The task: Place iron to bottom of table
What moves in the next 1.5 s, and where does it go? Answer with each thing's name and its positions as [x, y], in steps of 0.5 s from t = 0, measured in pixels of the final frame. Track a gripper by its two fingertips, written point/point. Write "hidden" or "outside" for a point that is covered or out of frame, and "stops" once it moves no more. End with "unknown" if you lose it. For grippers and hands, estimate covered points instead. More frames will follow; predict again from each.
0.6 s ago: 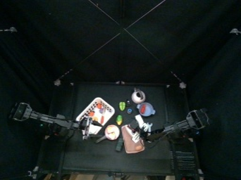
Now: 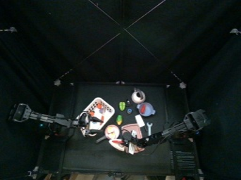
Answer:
white and red toy iron: [118, 145] [107, 152] [102, 153] [100, 151]
robot's right gripper: [121, 144]/[122, 142] [111, 152]/[111, 150] [103, 151]/[103, 149] [103, 152]/[103, 147]

